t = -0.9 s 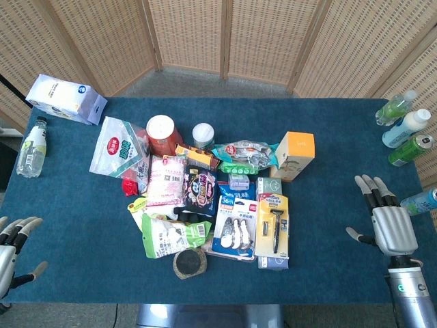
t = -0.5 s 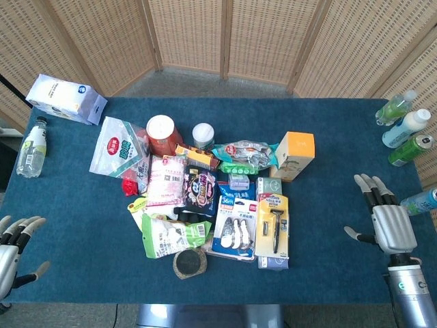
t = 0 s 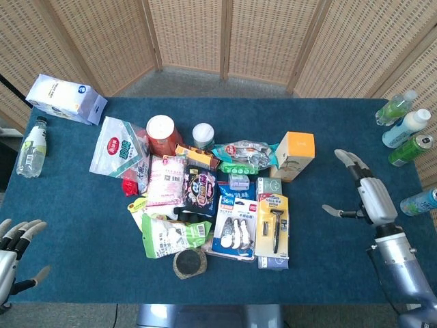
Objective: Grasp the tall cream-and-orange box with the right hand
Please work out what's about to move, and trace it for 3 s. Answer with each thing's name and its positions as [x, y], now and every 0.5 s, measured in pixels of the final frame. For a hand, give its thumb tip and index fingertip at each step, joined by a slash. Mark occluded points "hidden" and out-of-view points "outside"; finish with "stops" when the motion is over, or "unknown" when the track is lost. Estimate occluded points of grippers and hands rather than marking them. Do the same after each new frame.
tall cream-and-orange box: [293, 156] [293, 156] [292, 156] [292, 155] [298, 145] [302, 139] [302, 137]
right robot hand: [322, 206]/[335, 150] [315, 170]/[322, 117] [305, 167]/[311, 122] [296, 167]/[304, 133] [302, 157]/[313, 123] [307, 152]/[319, 116] [308, 152]/[321, 113]

